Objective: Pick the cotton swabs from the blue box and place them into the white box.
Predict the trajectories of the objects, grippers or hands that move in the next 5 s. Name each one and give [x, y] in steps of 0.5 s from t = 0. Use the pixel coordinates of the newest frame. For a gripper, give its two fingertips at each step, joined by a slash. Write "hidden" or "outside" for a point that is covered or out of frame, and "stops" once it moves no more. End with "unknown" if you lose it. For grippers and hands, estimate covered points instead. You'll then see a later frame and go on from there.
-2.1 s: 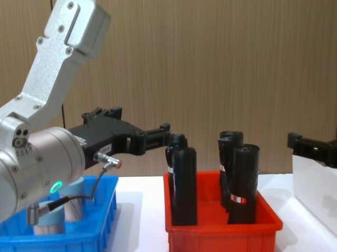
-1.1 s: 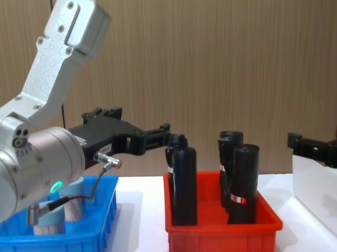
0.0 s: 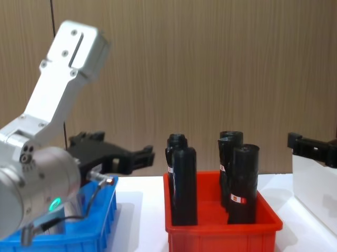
clear swab jar with light blue lid: [49, 223] [49, 223] [49, 223] [49, 223] [49, 223] [49, 223] [50, 223] [54, 221] [60, 205] [82, 173] [117, 149]
left gripper: [101, 138]/[150, 154] [61, 169]/[111, 180] [33, 185]/[82, 193] [18, 193]/[67, 198] [18, 198]/[66, 202] [25, 202]/[70, 205] [35, 205]/[75, 208] [46, 206]/[76, 209] [53, 188]/[79, 191] [75, 152]/[101, 156] [114, 125]/[137, 127]

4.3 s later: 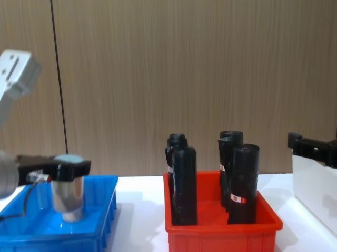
clear swab jar with light blue lid: [68, 183] [103, 159] [139, 134] [172, 121] [185, 118] [189, 117] stops
left gripper: [60, 163]/[87, 167] [99, 136]/[122, 139] [138, 109]/[158, 110] [173, 96]/[191, 95] [186, 93]/[204, 92] [190, 93]/[209, 92] stops
right gripper: [291, 140]/[336, 130] [291, 140]/[336, 130] [291, 140]/[336, 130] [291, 140]/[336, 130] [291, 140]/[336, 130] [282, 149]/[328, 138] [256, 155]/[296, 144] [226, 148]/[262, 140] [199, 137]/[235, 132] [179, 134]/[215, 130] [168, 137]/[204, 131]

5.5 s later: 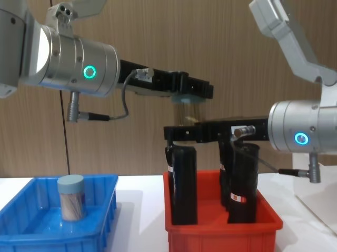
clear swab jar with light blue lid: [190, 117] [189, 115] [189, 113] [204, 110] [235, 105] [277, 99] [321, 100] hidden hidden hidden hidden
left gripper: [191, 93]/[210, 92] [190, 93]/[211, 92] [179, 93]/[214, 92] [174, 93]/[215, 91] stops
right gripper: [167, 133]/[197, 129] [170, 130]/[183, 127] [171, 128]/[184, 125] [186, 125]/[199, 122] [216, 121]/[230, 118] [258, 114]/[273, 112] [303, 114]/[318, 112] outside outside outside outside

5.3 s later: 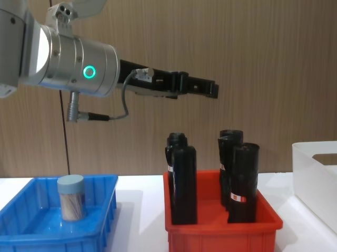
left gripper: [174, 93]/[215, 91] [169, 95]/[211, 97] [163, 97]/[206, 102] [148, 106]/[191, 117] [130, 112]/[176, 128] [124, 114]/[171, 131] [121, 114]/[168, 132] [118, 114]/[166, 132] stops
right gripper: outside outside outside [333, 132]/[336, 125] [316, 136]/[336, 128] [306, 138]/[336, 129] [297, 139]/[336, 130] [290, 143]/[336, 132] [286, 155]/[330, 144] [280, 167]/[318, 157] [263, 170]/[296, 162]

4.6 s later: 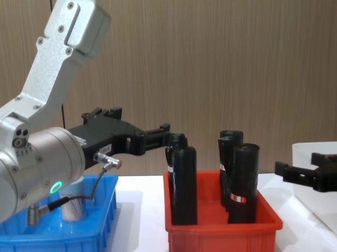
black bag roll with red and white label: [244, 187] [244, 187] [244, 187] [244, 187] [244, 187] [243, 176] [242, 165] [256, 143] [293, 106] [315, 83] hidden
right gripper: [279, 169]/[315, 159] [259, 171]/[292, 163] [241, 172]/[272, 163] [236, 170]/[262, 162] [231, 169]/[253, 160] [231, 157]/[251, 149] [230, 144]/[248, 138] [245, 122]/[261, 118] [281, 84]/[297, 84] [302, 61]/[318, 63] outside

